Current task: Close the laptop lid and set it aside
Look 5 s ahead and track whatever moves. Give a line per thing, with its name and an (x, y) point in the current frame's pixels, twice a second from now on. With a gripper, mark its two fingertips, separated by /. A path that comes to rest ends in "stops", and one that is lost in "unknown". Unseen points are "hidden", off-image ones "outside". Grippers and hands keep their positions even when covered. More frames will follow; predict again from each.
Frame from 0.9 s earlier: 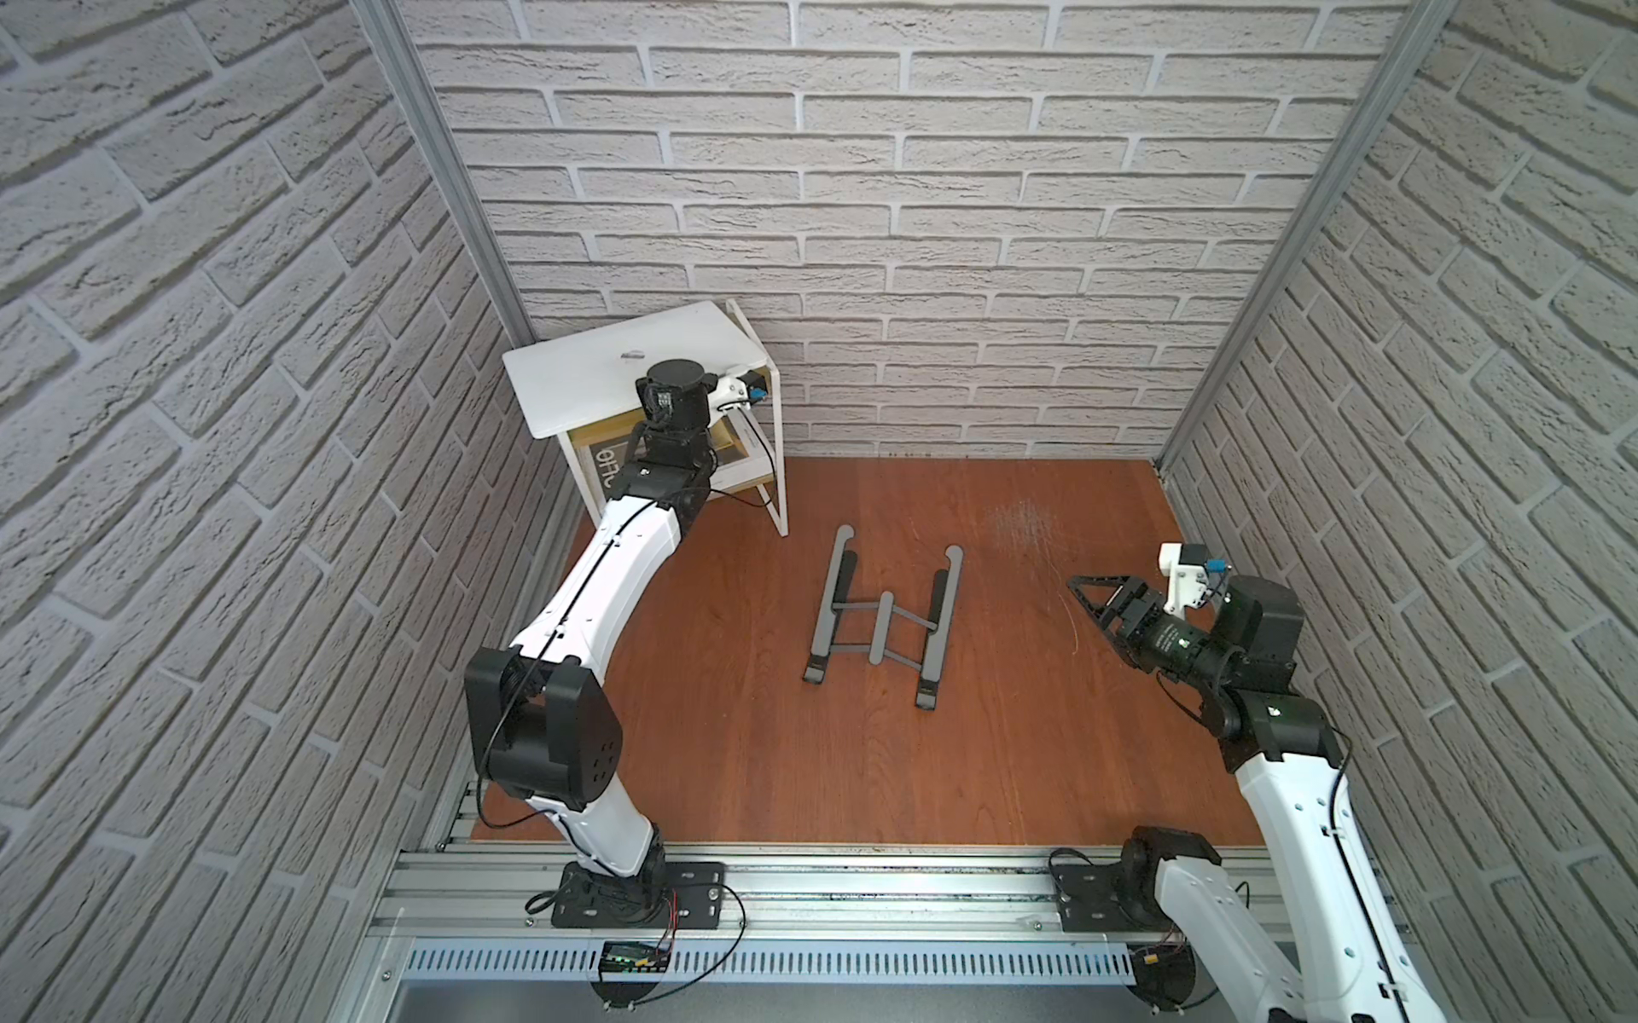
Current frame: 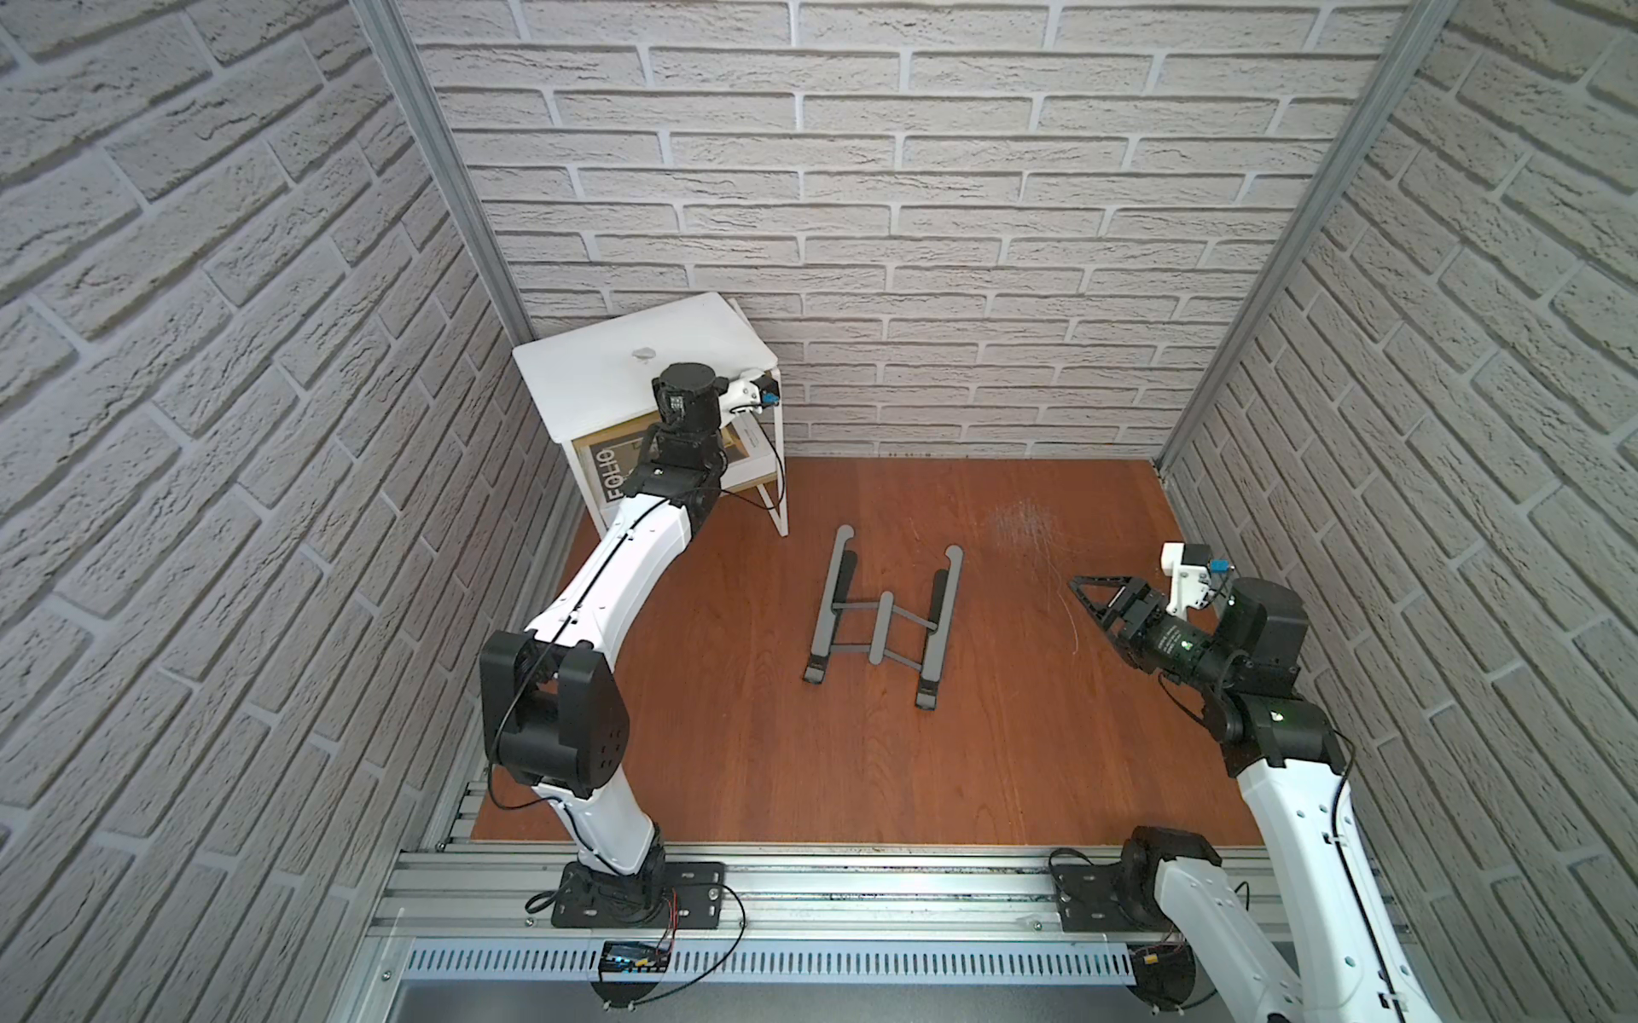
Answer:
robot's left gripper: (678, 364)/(684, 382) (680, 351)/(691, 389) (668, 331)/(690, 390) (674, 338)/(698, 396) (693, 330)/(719, 391) (714, 349)/(756, 413) (755, 511)/(807, 569) (714, 580)/(780, 618) (646, 616)/(707, 606) (616, 618)/(681, 606) (617, 614)/(679, 603)
robot's right gripper: (1072, 581)/(1089, 607) (1072, 580)/(1089, 606) (1074, 580)/(1090, 605) (1074, 580)/(1091, 605) (1073, 581)/(1090, 605) (1076, 583)/(1095, 607) (1092, 598)/(1128, 611) (1096, 622)/(1143, 627) (1076, 634)/(1133, 646) (1070, 628)/(1134, 636) (1066, 618)/(1129, 621)

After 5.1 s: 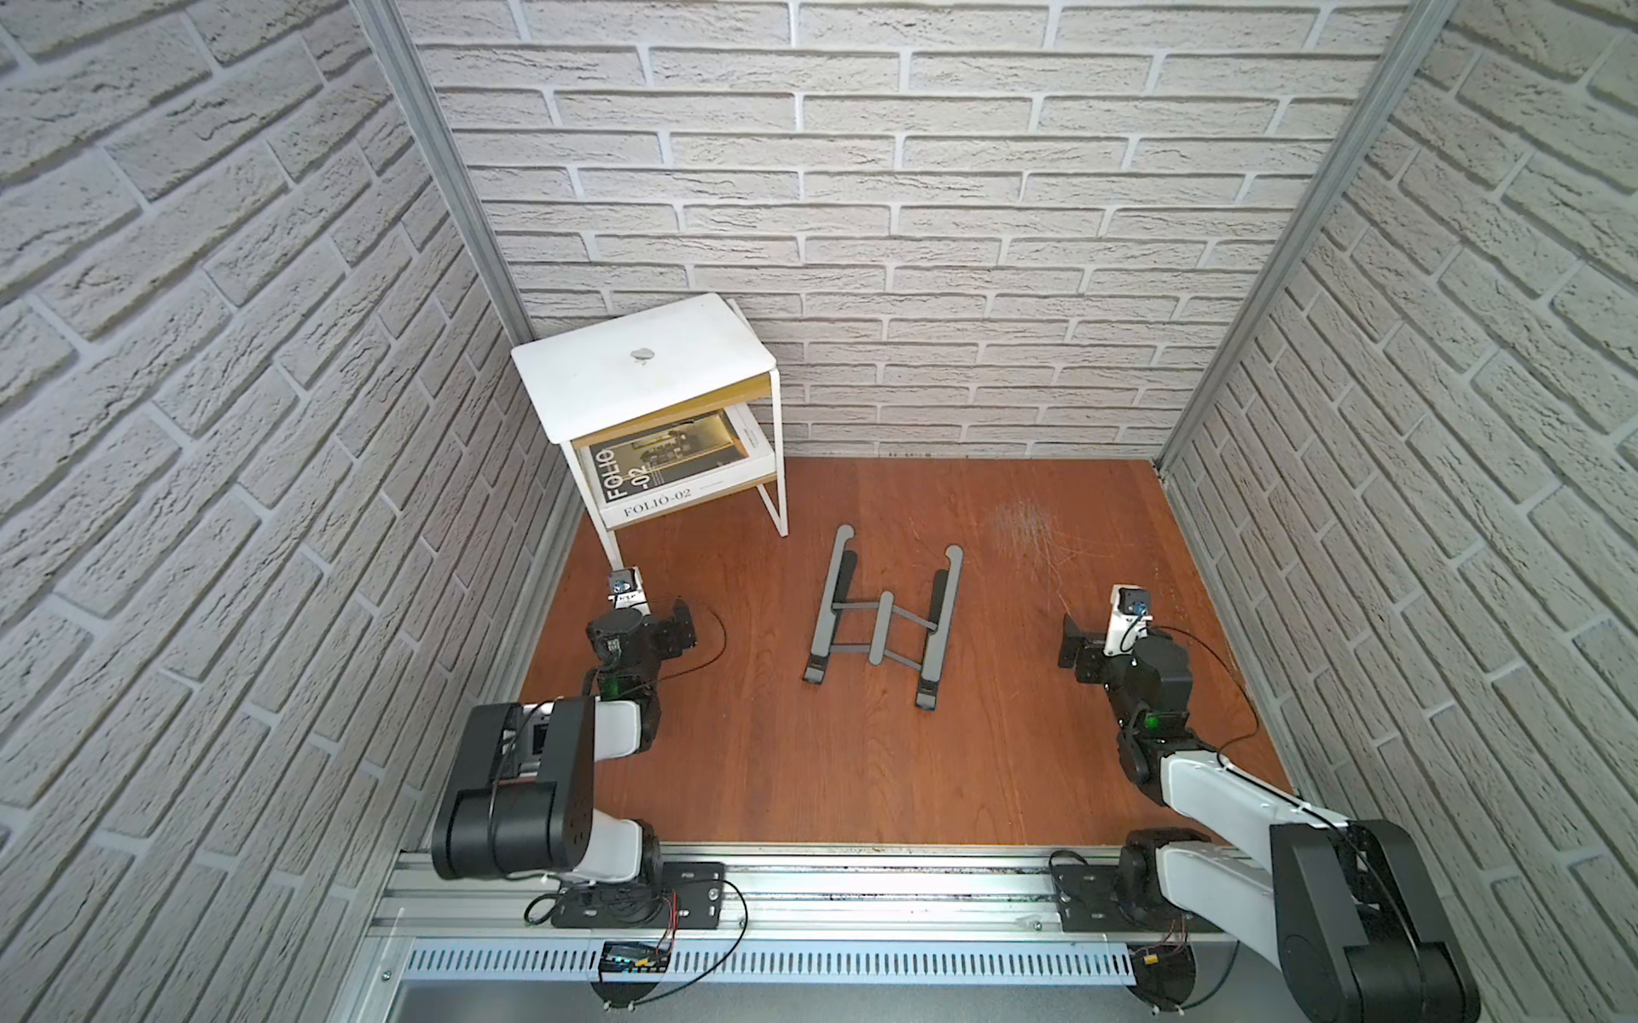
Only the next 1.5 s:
robot's right gripper: (1066, 618)/(1130, 621) (1047, 603)/(1105, 603) (1047, 587)/(1105, 589) (1047, 589)/(1105, 591)

